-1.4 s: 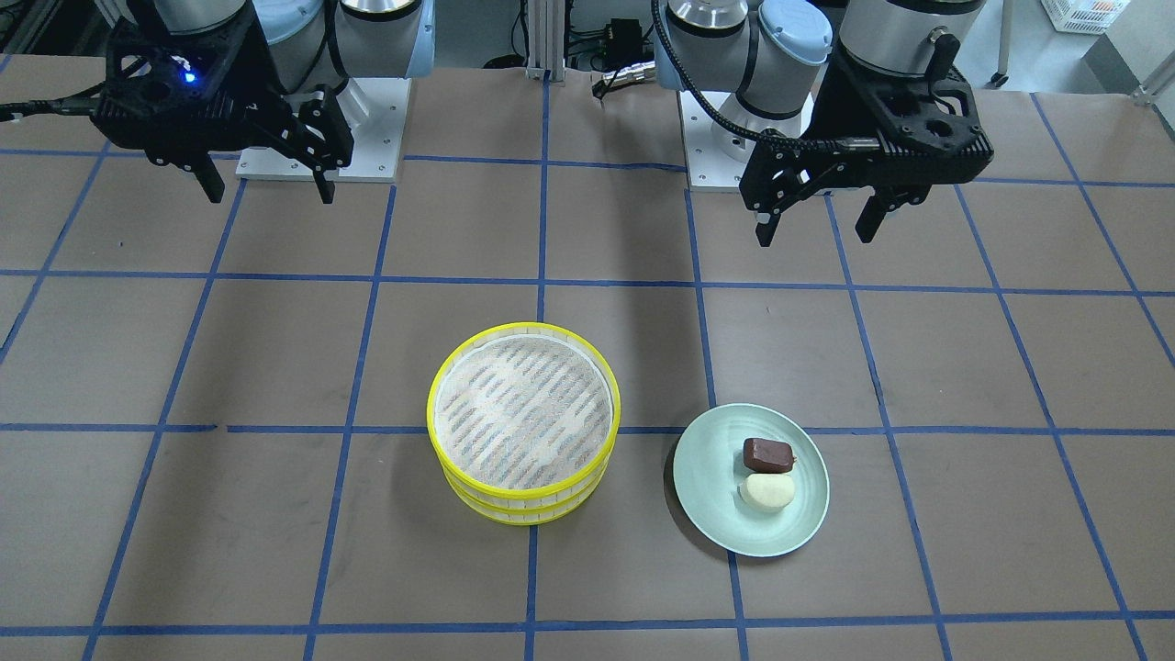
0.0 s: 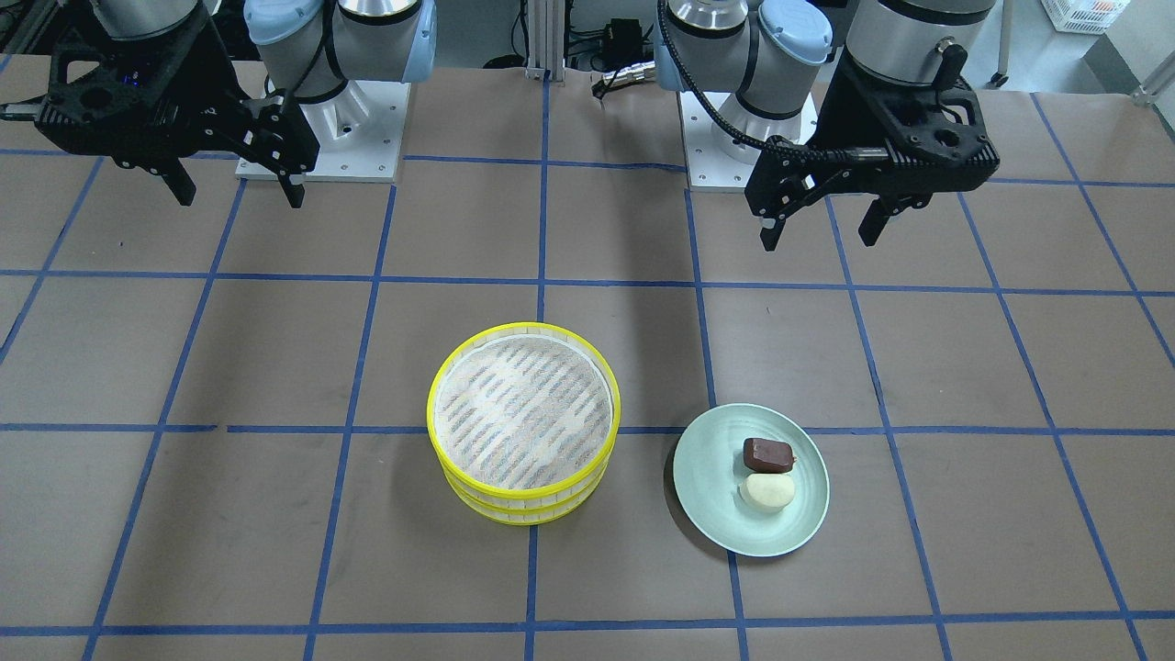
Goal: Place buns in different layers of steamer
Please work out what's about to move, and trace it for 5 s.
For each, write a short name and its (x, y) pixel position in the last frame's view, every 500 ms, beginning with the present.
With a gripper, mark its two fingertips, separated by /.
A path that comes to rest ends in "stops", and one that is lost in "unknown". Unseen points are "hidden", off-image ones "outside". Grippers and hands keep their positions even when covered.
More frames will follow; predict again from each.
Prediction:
yellow-rimmed steamer layer: (525, 415) (525, 415) (525, 415) (525, 415) (522, 407) (518, 398) (474, 364) (366, 291) (273, 227) stops
robot's left gripper: (858, 245)/(769, 250) (864, 254)/(775, 259) (892, 348)/(805, 355) (872, 465)/(792, 470) (843, 514)/(768, 513) (814, 513)/(745, 507) (810, 511)/(743, 501) (804, 507)/(740, 498) (779, 505)/(745, 500) (775, 511)/(763, 510) (739, 498)/(730, 498)
robot's right gripper: (297, 206)/(198, 204) (301, 224)/(201, 221) (425, 331)/(337, 331) (490, 399)/(414, 401) (481, 409)/(420, 412) (446, 411)/(432, 411) (380, 355)/(373, 354) (226, 267)/(218, 267) (161, 225)/(152, 225) stops

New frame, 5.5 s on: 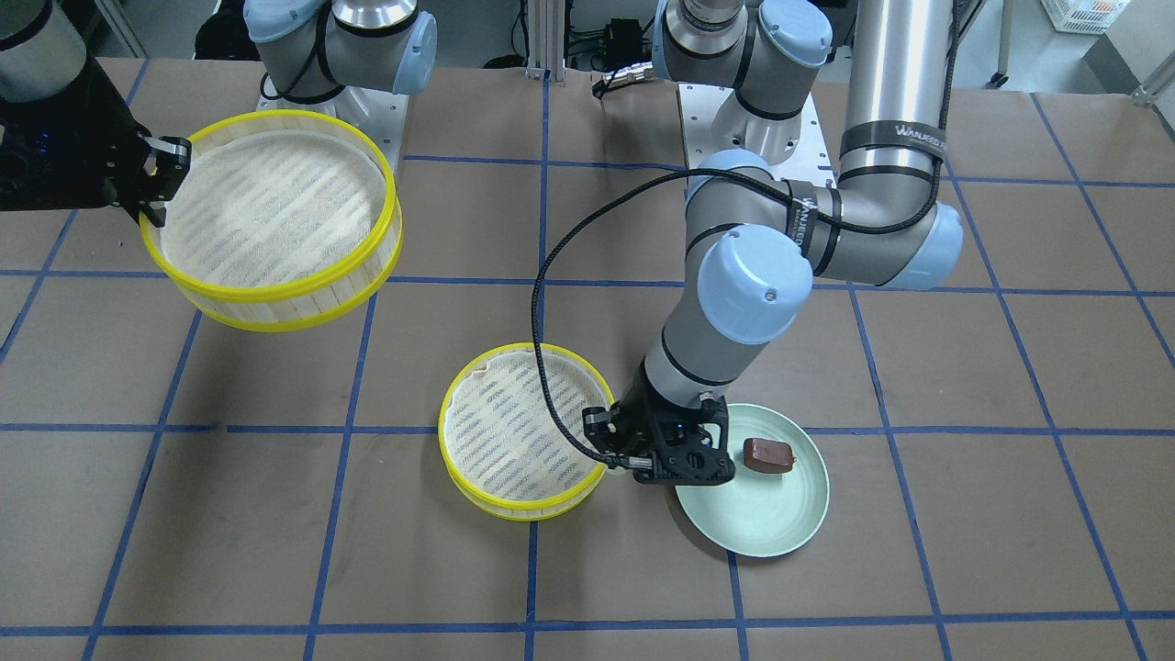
yellow-rimmed steamer layer: (272, 222) (272, 222) (275, 224) (358, 281) (441, 338) (524, 395) (529, 408) stops
robot's left gripper: (628, 465)/(619, 465) (554, 429)/(543, 429) (571, 422)/(517, 420) (669, 440)/(596, 436) (805, 459)/(730, 457) (797, 447)/(730, 444) (792, 447)/(727, 443) (796, 458)/(731, 453) (793, 465)/(731, 460) (770, 469)/(753, 468) (773, 477)/(757, 476)
robot's right gripper: (161, 220)/(152, 221) (161, 220)/(152, 221) (162, 221)/(153, 221) (187, 232)/(178, 232) (326, 332)/(318, 332) (429, 397)/(422, 397) (432, 410)/(425, 410) (430, 414)/(424, 414) (434, 412)/(427, 412) (435, 409)/(428, 409) (455, 404)/(413, 405)

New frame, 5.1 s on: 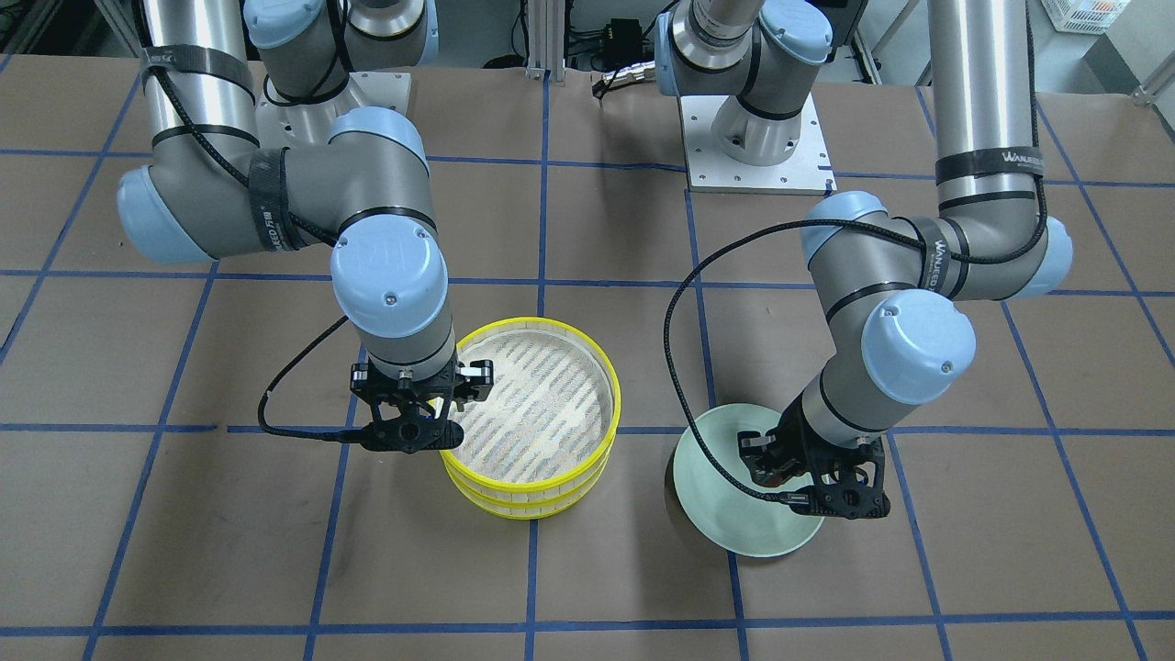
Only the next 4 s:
brown bun: (777, 463) (703, 439) (601, 408) (521, 409) (500, 435) stops
robot's left gripper: (774, 476)/(758, 476) (735, 454)/(723, 455) (600, 405)/(588, 406) (552, 388)/(526, 390) (649, 382)/(571, 384) (766, 348)/(680, 347) (827, 279)/(735, 280) (809, 241)/(717, 237) (892, 242)/(796, 245)
robot's right gripper: (457, 402)/(409, 403) (454, 356)/(367, 358) (395, 261)/(297, 262) (387, 227)/(290, 233) (390, 217)/(296, 223) (364, 224)/(268, 226) stops

